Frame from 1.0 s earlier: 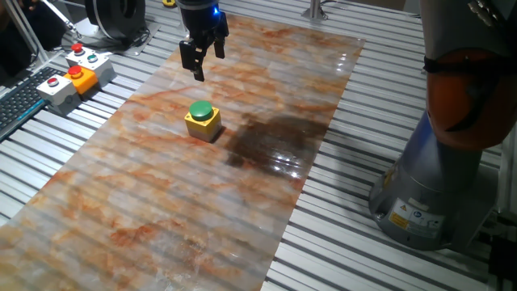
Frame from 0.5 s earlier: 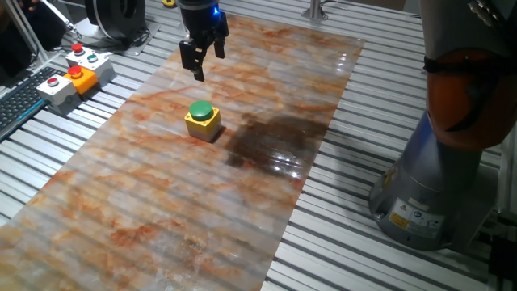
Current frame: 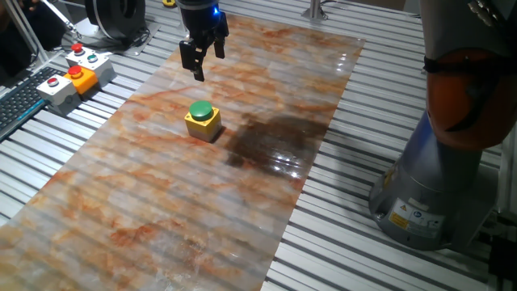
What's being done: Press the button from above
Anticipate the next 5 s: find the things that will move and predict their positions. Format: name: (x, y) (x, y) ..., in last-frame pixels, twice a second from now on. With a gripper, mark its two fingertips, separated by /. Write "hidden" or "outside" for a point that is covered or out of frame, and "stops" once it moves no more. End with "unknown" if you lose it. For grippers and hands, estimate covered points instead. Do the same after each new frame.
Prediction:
gripper: (202, 80)/(221, 59) (203, 79)/(221, 63) (203, 75)/(220, 66) (195, 74)/(220, 62) (193, 75)/(216, 64) (195, 75)/(214, 66) (196, 75)/(213, 67) (184, 73)/(209, 62) (179, 84)/(204, 73) (182, 90)/(206, 79) (182, 90)/(206, 79)

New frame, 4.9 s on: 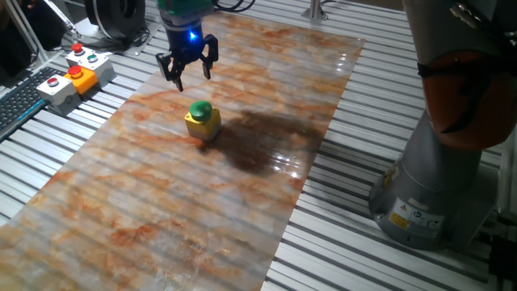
gripper: (182, 90)/(206, 79) (177, 96)/(201, 85) (173, 109)/(198, 99) (173, 113)/(197, 103) (173, 118)/(197, 107) (173, 121)/(197, 111) (173, 117)/(198, 107) (185, 107)/(208, 96) (195, 99)/(218, 89) stops

